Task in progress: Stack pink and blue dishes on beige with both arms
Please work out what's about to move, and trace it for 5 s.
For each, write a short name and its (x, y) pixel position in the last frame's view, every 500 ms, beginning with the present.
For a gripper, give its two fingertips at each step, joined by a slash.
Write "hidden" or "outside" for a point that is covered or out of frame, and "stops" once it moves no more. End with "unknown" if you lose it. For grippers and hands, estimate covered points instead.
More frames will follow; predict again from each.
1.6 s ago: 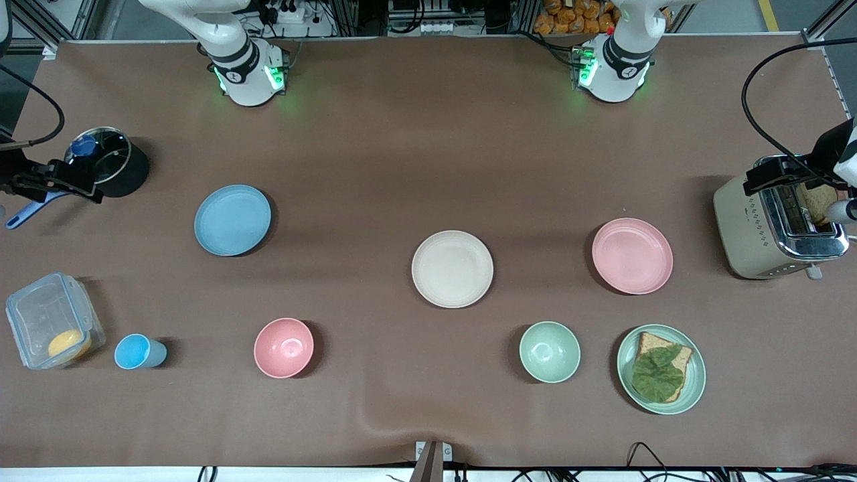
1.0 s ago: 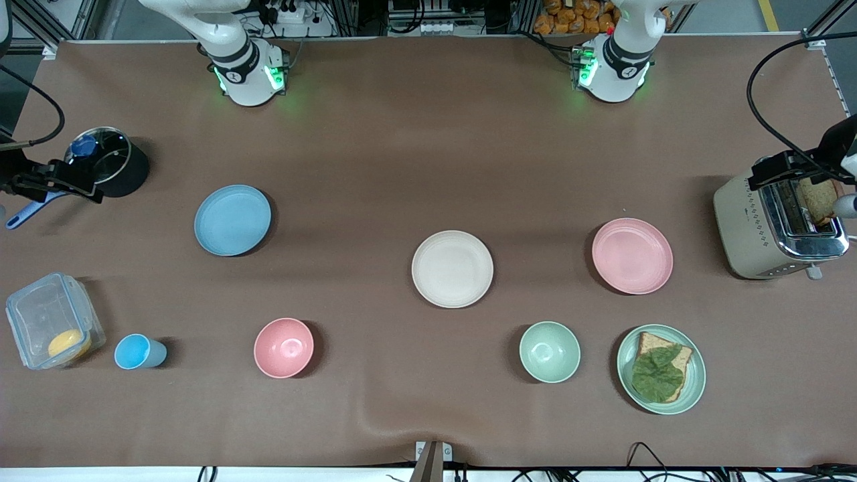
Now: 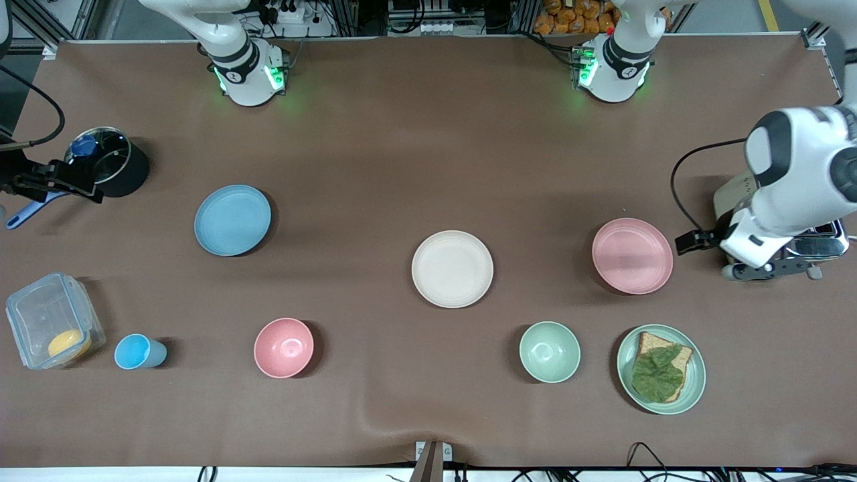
pink plate: (632, 256) (632, 256) (632, 256) (632, 256) (632, 258) (624, 269) (580, 269) (535, 268) (494, 267) (471, 265) (460, 265)
robot's left gripper: (685, 253)/(727, 248) (668, 266)/(705, 260) (660, 267)/(694, 261) (656, 265)/(687, 260) (658, 264)/(679, 260) (666, 264)/(670, 263) (659, 273)/(661, 272) (592, 274)/(594, 274) (530, 255)/(532, 254) (508, 254)/(510, 254) (497, 254)/(499, 254)
robot's right gripper: (48, 198)/(99, 198) (45, 197)/(94, 199) (75, 217)/(117, 219) (123, 233)/(159, 230) (154, 241)/(185, 234) (175, 243)/(204, 235) (193, 240)/(206, 235) (203, 234)/(204, 233) (197, 237)/(198, 236) (189, 237)/(190, 236) (185, 237)/(186, 237)

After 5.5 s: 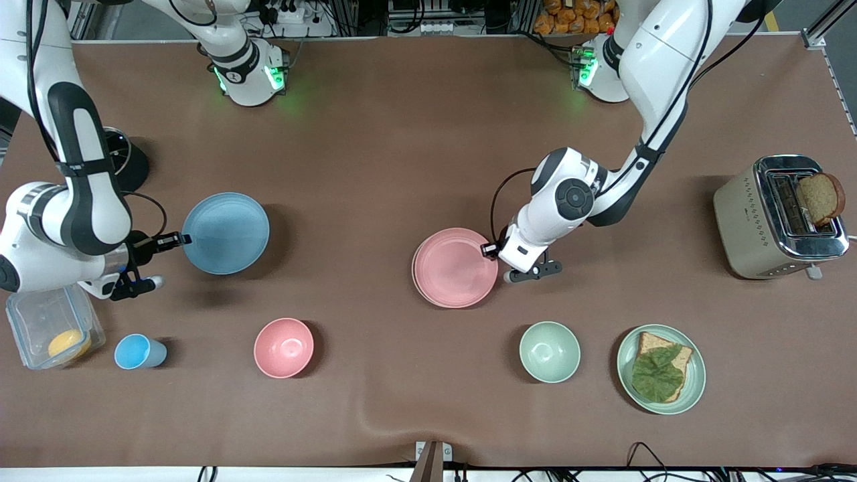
blue plate: (225, 233) (234, 234) (234, 234) (234, 234) (249, 237) (296, 243) (355, 249) (414, 255) (442, 260) (450, 265) (451, 266)
robot's left gripper: (493, 257)/(494, 257) (488, 258)/(490, 257) (488, 257)/(490, 257) (481, 258)/(496, 255) (485, 267)/(518, 258) (583, 262)/(623, 250) (680, 234)/(729, 225) (697, 214)/(749, 204) (710, 199)/(764, 189) stops
robot's right gripper: (189, 239)/(190, 238) (196, 239)/(197, 239) (196, 239)/(197, 238) (196, 239)/(197, 238) (204, 239)/(205, 239) (261, 239)/(262, 239) (330, 244)/(332, 245) (384, 244)/(385, 244) (407, 247)/(409, 248) (418, 252)/(419, 252) (409, 253)/(429, 257)

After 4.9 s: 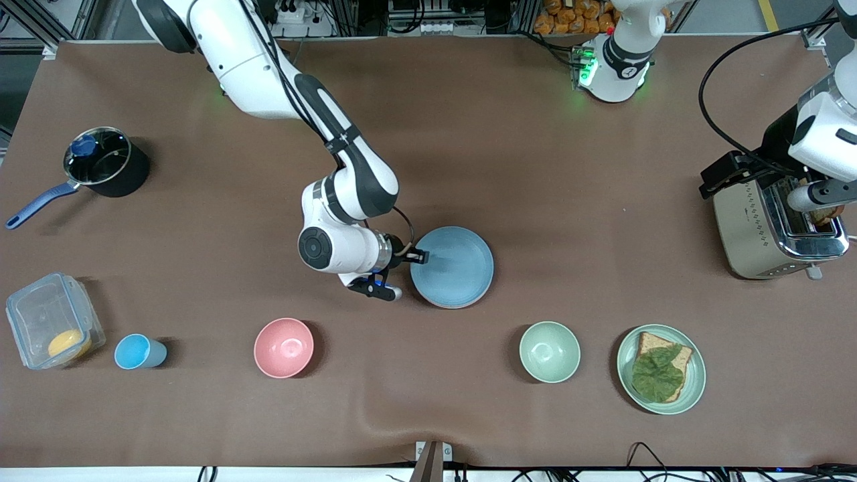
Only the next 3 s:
robot's left gripper: (709, 195)/(763, 186) (713, 193)/(767, 183) (713, 189)/(767, 179) (715, 188)/(769, 178) (715, 181)/(771, 173) (716, 176)/(773, 172) (723, 178)/(781, 174)
robot's right gripper: (412, 252)/(428, 255) (374, 260)/(406, 269) (271, 264)/(304, 271) (195, 263)/(235, 269) (98, 231)/(142, 238) (34, 180)/(87, 185) (40, 175)/(94, 179)

